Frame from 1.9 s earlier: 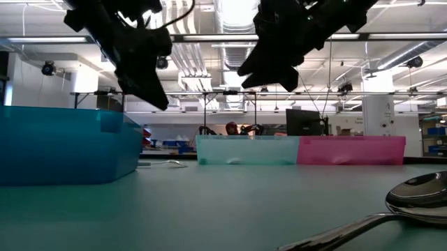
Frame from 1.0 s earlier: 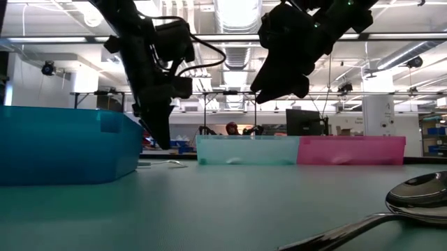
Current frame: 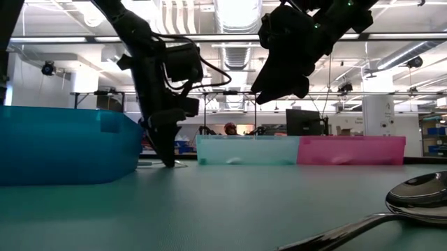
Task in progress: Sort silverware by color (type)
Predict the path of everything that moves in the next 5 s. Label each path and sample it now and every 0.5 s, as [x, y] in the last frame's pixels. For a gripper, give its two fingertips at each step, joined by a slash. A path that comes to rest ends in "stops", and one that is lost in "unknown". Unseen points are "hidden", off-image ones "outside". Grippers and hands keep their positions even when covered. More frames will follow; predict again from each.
gray-handled fork: [158, 165] [178, 111] [197, 57] [215, 14] [223, 11] [230, 9] [236, 11] [241, 13] [245, 17] [247, 29] [259, 59]
robot's left gripper: [167, 167]/[169, 168] [177, 158]/[177, 158] [212, 65]/[212, 65] [224, 1]/[224, 1] outside outside outside outside outside [232, 3]/[232, 3] [224, 32]/[224, 32]
robot's right gripper: [253, 92]/[258, 102] [260, 97]/[264, 106] [227, 67]/[233, 80] [206, 9]/[210, 26] [204, 1]/[207, 13] [206, 10]/[206, 11] [218, 11]/[218, 11] [221, 14]/[221, 15] [221, 17]/[221, 18] [224, 24]/[224, 25] [243, 63]/[243, 63]

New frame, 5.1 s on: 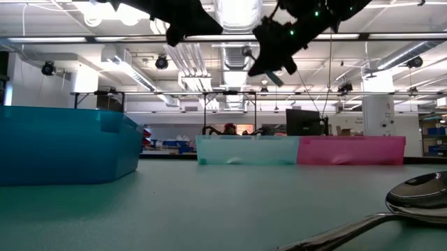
gray-handled fork: [263, 67] [260, 108] hidden hidden hidden hidden hidden hidden hidden hidden hidden
robot's left gripper: [221, 31]/[221, 31] [177, 4]/[177, 4] [161, 8]/[161, 8] [148, 37]/[148, 37] [37, 23]/[25, 2] outside outside outside outside outside outside
robot's right gripper: [249, 74]/[249, 74] [253, 122]/[253, 122] [248, 122]/[251, 122] [244, 115]/[246, 118] [246, 106]/[247, 110] [249, 100]/[251, 105] [249, 100]/[250, 104] [248, 99]/[249, 103] stops

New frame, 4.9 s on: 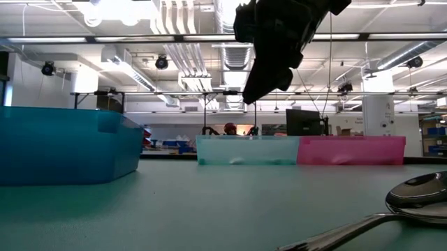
gray-handled fork: hidden hidden hidden hidden hidden hidden [101, 3] [108, 36] [125, 49] [143, 56] [161, 60]
robot's left gripper: outside outside outside outside outside outside outside [119, 20]/[120, 19] [113, 74]/[114, 73] [141, 57]/[142, 56] [169, 49]/[169, 48]
robot's right gripper: [246, 98]/[247, 102] [245, 97]/[245, 101] [245, 97]/[245, 101] [245, 97]/[245, 101] [244, 97]/[245, 100] [243, 96]/[244, 100] [214, 71]/[216, 77] [199, 62]/[203, 70] [209, 82]/[215, 88] [206, 77]/[211, 84] [187, 37]/[190, 47]

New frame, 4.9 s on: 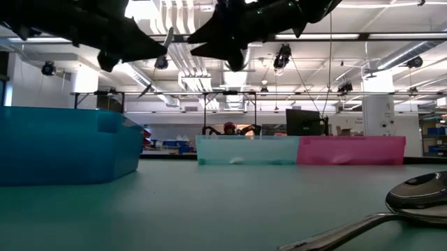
gray-handled fork: [158, 61] [174, 57] [189, 54] [192, 54] [196, 54] [235, 94] [251, 121] [256, 128] hidden hidden hidden
robot's left gripper: [164, 54]/[165, 53] [185, 44]/[185, 43] [196, 38]/[196, 37] [196, 36]/[196, 35] [194, 38]/[196, 35] [195, 36]/[198, 31] [192, 31]/[196, 27] [150, 18]/[146, 5] outside outside outside
robot's right gripper: [190, 44]/[193, 54] [184, 22]/[186, 32] [184, 24]/[186, 30] [185, 26]/[186, 28] [191, 37]/[192, 40] [226, 88]/[228, 88] [240, 113]/[242, 113] [245, 114]/[251, 113] [222, 78]/[228, 80] stops

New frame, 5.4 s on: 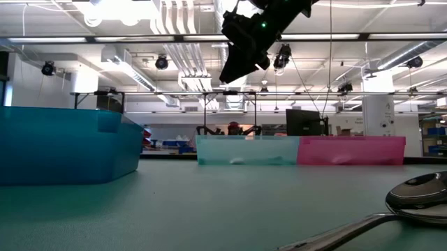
teal-handled spoon: hidden hidden hidden hidden hidden [104, 19] [158, 45] [193, 66] [193, 60] [187, 55] [187, 58]
robot's left gripper: outside outside outside outside [70, 7]/outside outside [186, 45]/[187, 45] [213, 54]/[214, 53] [195, 40]/[196, 38] [190, 36]/[192, 34] [191, 39]/[192, 37]
robot's right gripper: [223, 81]/[227, 83] [223, 81]/[227, 82] [223, 81]/[227, 82] [223, 81]/[227, 82] [222, 80]/[226, 82] [219, 77]/[226, 81] [225, 87]/[231, 90] [237, 96]/[240, 98] [213, 77]/[215, 78] [196, 56]/[199, 58] [194, 53]/[199, 57]

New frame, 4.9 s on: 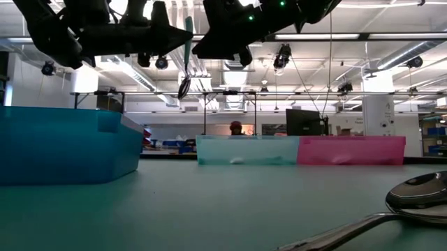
teal-handled spoon: [186, 58] [190, 53] [199, 53] [227, 65] [265, 83] [303, 101] [328, 119] hidden hidden hidden hidden
robot's left gripper: [190, 39]/[191, 37] [193, 35]/[194, 33] [206, 32]/[207, 30] [206, 31]/[206, 29] [204, 36]/[205, 33] [196, 42]/[198, 40] [190, 54]/[191, 51] [131, 88]/[130, 81] [58, 77]/[54, 68] outside outside
robot's right gripper: [196, 55]/[199, 58] [191, 46]/[199, 52] [193, 47]/[200, 53] [197, 52]/[198, 53] [206, 60]/[206, 61] [281, 99]/[282, 99] [331, 125]/[331, 125] [326, 125]/[327, 124] [333, 126]/[334, 125] [338, 126]/[339, 125] [329, 126]/[331, 125]

